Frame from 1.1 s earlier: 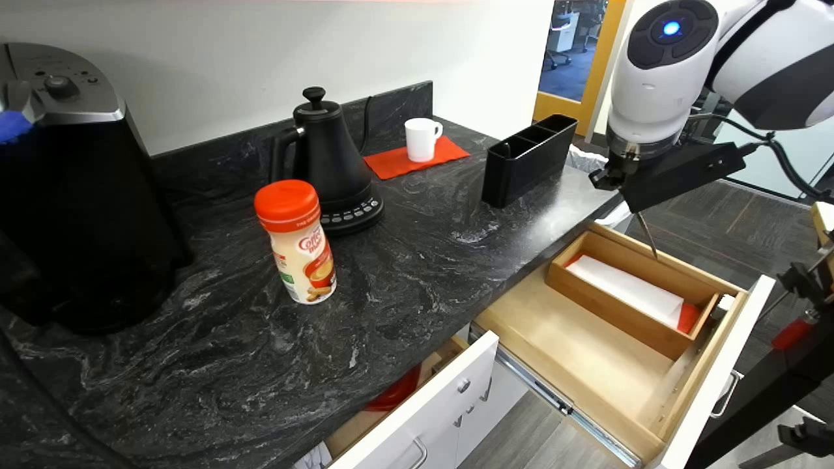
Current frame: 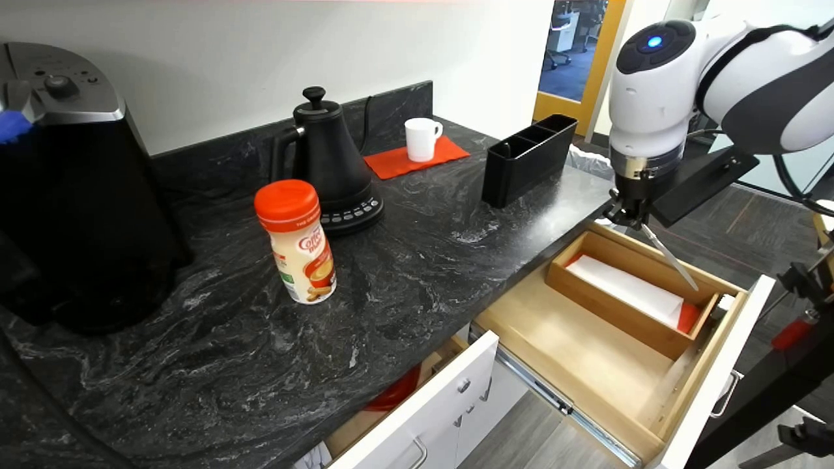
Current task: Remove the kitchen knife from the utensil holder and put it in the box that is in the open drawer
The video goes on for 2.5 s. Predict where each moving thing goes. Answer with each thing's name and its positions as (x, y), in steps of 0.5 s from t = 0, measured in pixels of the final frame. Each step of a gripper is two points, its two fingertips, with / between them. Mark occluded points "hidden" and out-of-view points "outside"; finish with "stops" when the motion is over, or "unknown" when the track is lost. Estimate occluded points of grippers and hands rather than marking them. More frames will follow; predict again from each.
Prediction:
silver kitchen knife: (655, 242) (656, 250) (628, 275) stops
gripper: (638, 223)/(634, 226) (644, 227)/(640, 230) (649, 225)/(637, 234) (660, 214)/(630, 237) (664, 208)/(628, 237) (664, 208)/(628, 237)

